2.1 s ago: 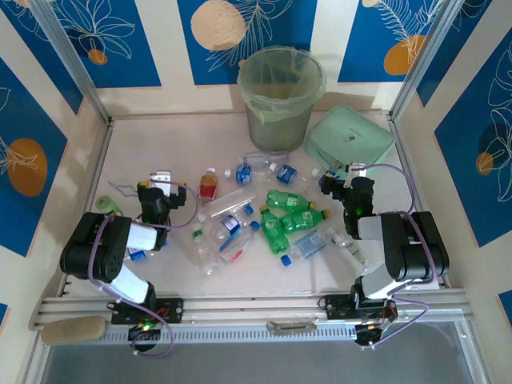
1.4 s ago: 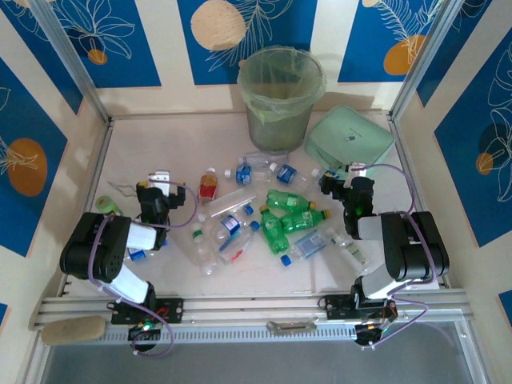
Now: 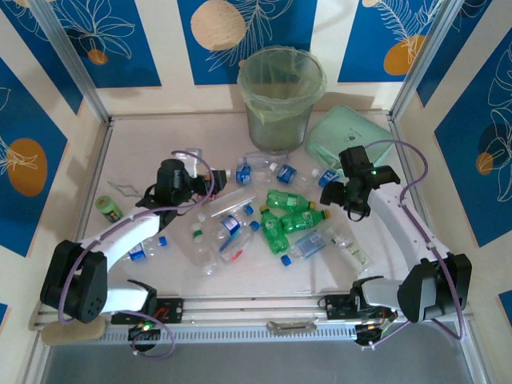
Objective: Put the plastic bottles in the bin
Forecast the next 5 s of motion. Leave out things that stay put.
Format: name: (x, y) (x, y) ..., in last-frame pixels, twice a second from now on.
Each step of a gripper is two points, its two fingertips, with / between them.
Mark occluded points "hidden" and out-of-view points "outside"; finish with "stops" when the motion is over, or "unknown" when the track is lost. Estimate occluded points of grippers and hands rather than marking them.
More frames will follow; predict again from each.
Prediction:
clear bottle with pale blue label and blue cap: (306, 247) (306, 247) (308, 245) (321, 245) (336, 249) (335, 249) (332, 251) (327, 240) (319, 214) (291, 120) (283, 90)
clear bottle with green and white label: (350, 250) (350, 250) (352, 245) (356, 233) (360, 220) stops
robot's left gripper: (197, 170)/(222, 172) (203, 173)/(227, 174) (201, 172)/(225, 173) (196, 173)/(221, 174) (195, 175)/(220, 176) (196, 177)/(221, 178) (195, 175)/(220, 176) (192, 175)/(217, 176) (174, 181)/(197, 173) (175, 185)/(198, 178) (171, 190)/(195, 185)
robot's right gripper: (330, 201)/(355, 208) (337, 230)/(358, 239) (325, 239)/(346, 254) (325, 210)/(344, 225) (326, 206)/(346, 220) (317, 229)/(345, 241) (319, 239)/(346, 245) (322, 238)/(338, 242) (316, 200)/(331, 205) (291, 100)/(303, 105) (286, 44)/(297, 50)

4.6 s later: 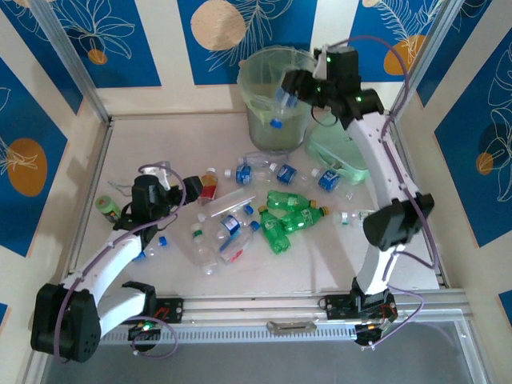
clear bottle with pale blue label and blue cap: (285, 101) (282, 87) (281, 78) hidden hidden hidden hidden hidden hidden hidden hidden
clear bottle with blue label and blue cap: (142, 250) (142, 250) (142, 250) (142, 250) (142, 250) (142, 250) (142, 250) (141, 247) (143, 233) (146, 216) (193, 192)
robot's left gripper: (174, 186)/(197, 179) (171, 191)/(195, 186) (170, 194)/(194, 188) (168, 198)/(192, 191) (148, 202)/(174, 190) (128, 234)/(153, 213) (126, 257)/(137, 228) (137, 258)/(141, 230) (140, 259)/(143, 242) (148, 225)/(150, 210) (195, 197)/(200, 184)
robot's right gripper: (286, 82)/(298, 88) (287, 49)/(298, 54) (279, 58)/(296, 64) (279, 49)/(304, 56) (282, 102)/(309, 106) (272, 158)/(297, 160) (272, 164)/(297, 165) (277, 167)/(302, 168) (279, 167)/(304, 168) (264, 171)/(286, 171) (228, 190)/(244, 186)

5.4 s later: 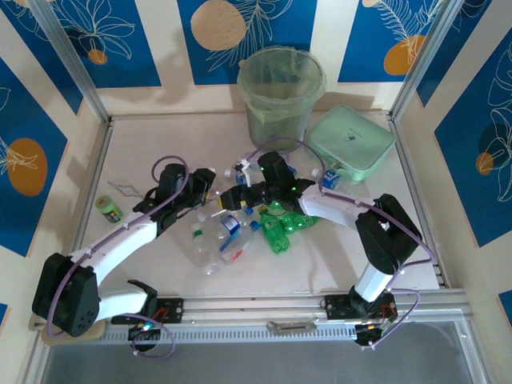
clear bottle with blue label and blue cap: (207, 189) (210, 185) (215, 181) (245, 142) (277, 86) (290, 70) hidden hidden hidden hidden hidden
robot's left gripper: (210, 187)/(214, 176) (212, 186)/(216, 175) (209, 192)/(218, 168) (168, 191)/(176, 167) (185, 198)/(198, 179) (187, 197)/(201, 182) (186, 198)/(201, 183) (187, 198)/(202, 183) (207, 193)/(223, 182) (216, 191)/(232, 182) (203, 190)/(223, 183)
robot's right gripper: (219, 203)/(229, 199) (219, 200)/(224, 198) (222, 197)/(226, 196) (251, 162)/(256, 161) (283, 106)/(289, 107) (287, 91)/(293, 94) (283, 88)/(294, 94) (284, 96)/(297, 101) (306, 148)/(328, 157) (350, 193)/(370, 216) (360, 208)/(370, 236)

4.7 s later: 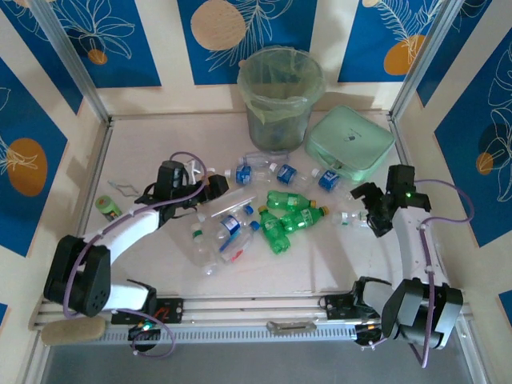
clear bottle with green and white label: (362, 219) (362, 219) (362, 219) (362, 219) (364, 215) (354, 179) (328, 110) (302, 53) (283, 66) hidden hidden
robot's left gripper: (209, 193)/(228, 185) (202, 193)/(222, 185) (201, 193)/(221, 185) (198, 193)/(219, 184) (198, 193)/(219, 185) (189, 197)/(208, 186) (185, 196)/(204, 184) (180, 196)/(199, 185) (169, 199)/(191, 189) stops
robot's right gripper: (356, 198)/(372, 224) (361, 205)/(368, 234) (362, 205)/(367, 233) (362, 210)/(365, 234) (365, 209)/(368, 224) (363, 166)/(369, 180) (328, 100)/(337, 109) (298, 42)/(309, 47) (278, 53)/(289, 57) (267, 55)/(288, 60) (272, 48)/(296, 52)

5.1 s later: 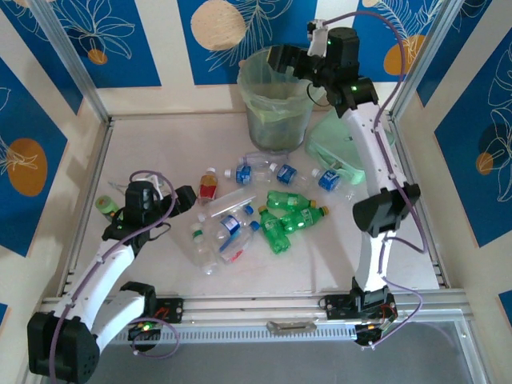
small bottle with red and yellow label: (208, 186) (208, 186) (208, 186) (208, 186) (208, 186) (211, 185) (222, 176) (233, 168) (240, 165) (245, 166) (256, 168)
robot's left gripper: (168, 202)/(190, 192) (174, 197)/(196, 187) (184, 186)/(207, 179) (194, 188)/(218, 186) (199, 195)/(217, 195) (202, 195)/(215, 194) (211, 176)/(223, 176) (231, 176)/(240, 178) (236, 176)/(246, 179) (233, 176)/(248, 180) (216, 173)/(239, 177)
robot's right gripper: (271, 54)/(295, 57) (268, 126)/(291, 129) (280, 149)/(304, 153) (282, 150)/(307, 154) (286, 148)/(311, 152) (287, 147)/(312, 152) (276, 147)/(297, 153) (244, 153)/(261, 159) (230, 160)/(243, 165) (231, 161)/(240, 165) (247, 163)/(258, 167)

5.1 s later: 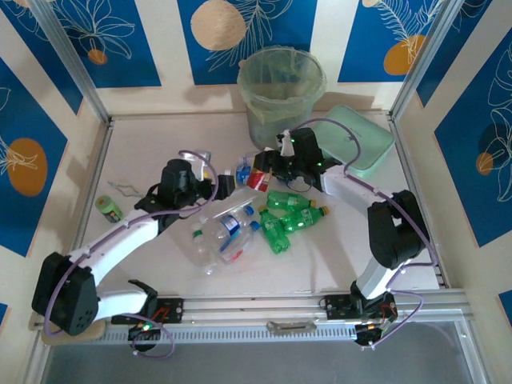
small bottle with red and yellow label: (262, 170) (290, 138) (286, 74) hidden hidden hidden hidden hidden hidden hidden hidden
robot's left gripper: (208, 175)/(232, 178) (186, 184)/(210, 178) (182, 198)/(206, 192) (180, 201)/(204, 195) (180, 202)/(204, 195) (180, 201)/(204, 194) (189, 195)/(212, 189) (209, 190)/(231, 185) stops
robot's right gripper: (254, 164)/(265, 168) (283, 131)/(296, 134) (279, 66)/(293, 67) (271, 61)/(285, 64) (275, 63)/(295, 70) (273, 62)/(295, 68) (278, 100)/(300, 103) (300, 159)/(326, 162) (316, 178)/(344, 175) (322, 184)/(349, 180) (315, 186)/(340, 183)

